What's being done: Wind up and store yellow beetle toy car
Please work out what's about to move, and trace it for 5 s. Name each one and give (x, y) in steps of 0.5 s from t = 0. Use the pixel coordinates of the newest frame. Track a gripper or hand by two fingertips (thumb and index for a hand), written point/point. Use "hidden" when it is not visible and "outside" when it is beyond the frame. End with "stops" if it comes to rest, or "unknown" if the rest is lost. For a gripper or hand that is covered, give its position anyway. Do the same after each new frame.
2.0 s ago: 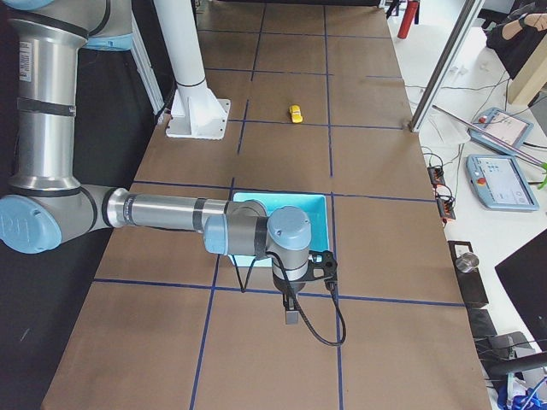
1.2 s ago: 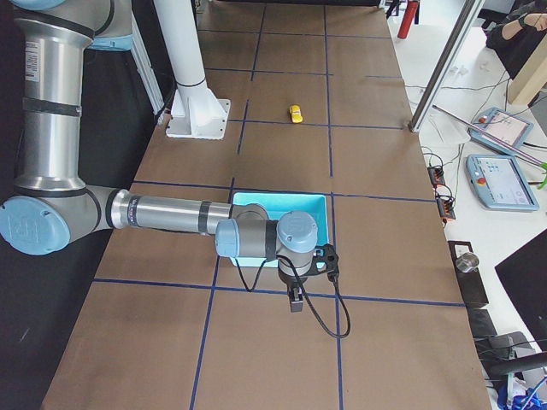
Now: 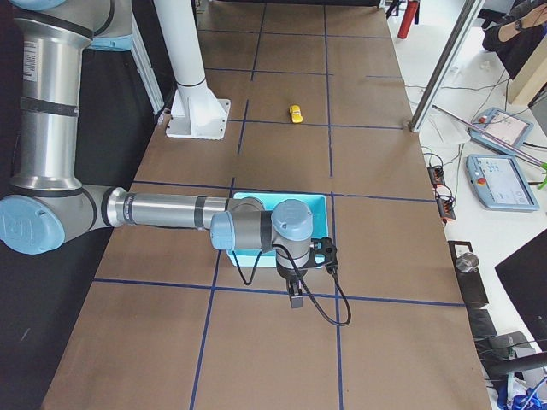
robot's left gripper: outside (330, 1)/(321, 8) (329, 34)/(314, 37) (315, 57)/(297, 59) (307, 71)/(289, 71) (309, 88)/(291, 89) (309, 96)/(291, 97) (310, 100)/(292, 101) (310, 104)/(292, 105) (310, 107)/(293, 108) (308, 109)/(292, 110)
robot's right gripper: (289, 272)/(295, 302) (287, 274)/(292, 304) (286, 275)/(291, 305) (285, 276)/(289, 306) (284, 276)/(288, 306) stops

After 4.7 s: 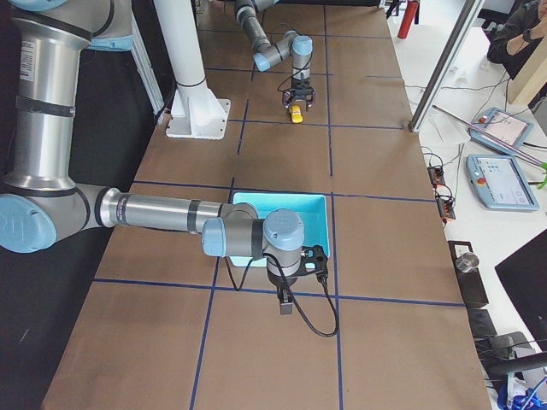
yellow beetle toy car: (296, 114) (296, 113) (297, 112) (296, 112) (293, 113) (291, 116) (290, 118) (291, 116) (291, 113) (290, 107) (289, 104)
robot's left gripper: (310, 107)/(292, 108) (308, 109)/(293, 110) (304, 111)/(296, 111) (304, 109)/(296, 109) (301, 111)/(292, 111) (296, 116)/(287, 116) (297, 118)/(289, 117) (300, 115)/(291, 114) (300, 110)/(291, 109) (297, 103)/(289, 103) (297, 101)/(289, 101)

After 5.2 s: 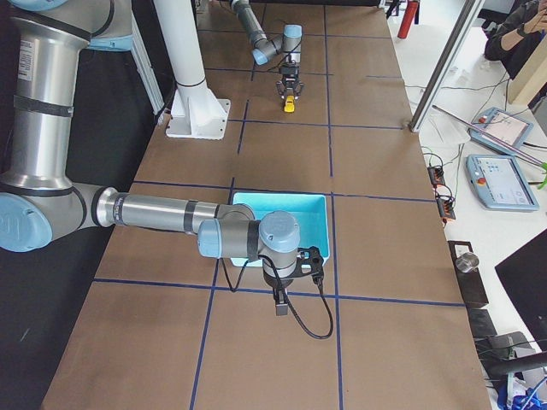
yellow beetle toy car: (289, 103) (290, 100) (291, 96) (290, 107) (288, 127) (285, 164) (284, 176) stops
hand on the left: (543, 15)/(545, 15) (542, 12)/(545, 11) (541, 9)/(545, 7) (541, 8)/(545, 6) (540, 7)/(545, 5) (539, 6)/(545, 3) (539, 6)/(545, 3) (540, 12)/(542, 14) (540, 21)/(537, 30) stops
robot's left gripper: (297, 101)/(288, 100) (297, 98)/(289, 98) (298, 92)/(290, 92) (300, 75)/(284, 76) (299, 69)/(282, 68) (297, 60)/(281, 59) (293, 44)/(276, 43) (297, 9)/(283, 13) outside outside outside
robot's right gripper: (277, 278)/(280, 309) (277, 278)/(280, 309) (277, 278)/(281, 309) (277, 278)/(280, 309) (277, 278)/(280, 309) (277, 279)/(280, 309) (278, 278)/(281, 309) (281, 277)/(285, 307) (282, 272)/(286, 302) (286, 235)/(294, 263) (294, 174)/(310, 196)

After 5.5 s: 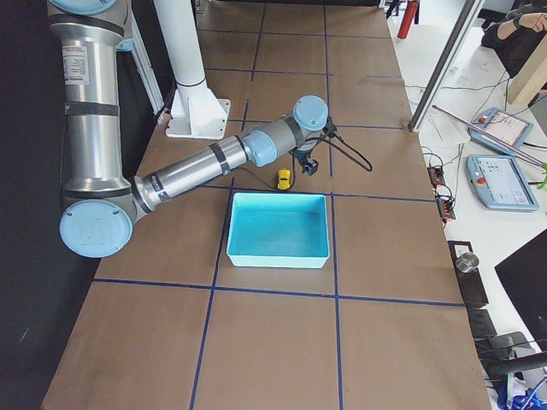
hand on the left: (544, 23)/(540, 31) (544, 23)/(541, 31) (544, 24)/(542, 31) (544, 24)/(543, 31) (544, 24)/(543, 31) (544, 24)/(542, 31) (544, 23)/(542, 30) (540, 29)/(537, 36) (530, 47)/(526, 54) (519, 66)/(516, 72) (516, 72)/(512, 79)
robot's right gripper: (286, 152)/(303, 172) (283, 148)/(305, 160) (275, 154)/(298, 159) (264, 162)/(287, 164) (261, 170)/(283, 171) (264, 173)/(285, 173) (267, 173)/(288, 173) (269, 176)/(290, 175) (273, 175)/(294, 174) (275, 174)/(296, 173) (272, 177)/(293, 177)

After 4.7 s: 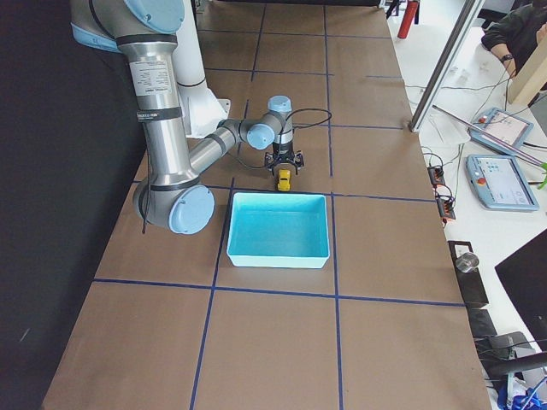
yellow beetle toy car: (284, 179) (283, 179) (282, 179) (286, 176) (290, 175) (286, 181) (282, 200) (278, 219) (275, 233) stops
robot's right gripper: (274, 175)/(295, 174) (271, 178)/(292, 178) (274, 179)/(287, 179) (279, 177)/(290, 177) (286, 167)/(297, 168) (279, 181)/(292, 181) (272, 211)/(284, 211) (270, 224)/(282, 224) (268, 231)/(281, 232) stops

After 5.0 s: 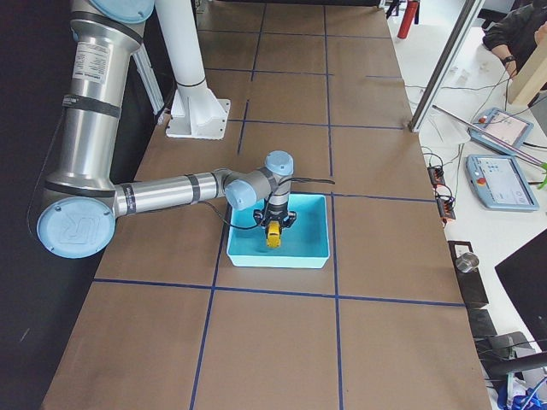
hand on the left: (516, 73)/(513, 79) (516, 73)/(513, 79) (516, 73)/(513, 79) (516, 73)/(513, 79) (517, 72)/(513, 79) (519, 71)/(514, 79) (521, 70)/(515, 79) (522, 66)/(516, 76) (523, 62)/(517, 74) (522, 59)/(517, 71) (518, 57)/(513, 67)
robot's right gripper: (267, 232)/(279, 232) (262, 229)/(282, 230) (259, 221)/(283, 222) (268, 221)/(294, 227) (276, 237)/(302, 251) (275, 245)/(290, 273) (277, 253)/(278, 285) (275, 264)/(273, 296) stops

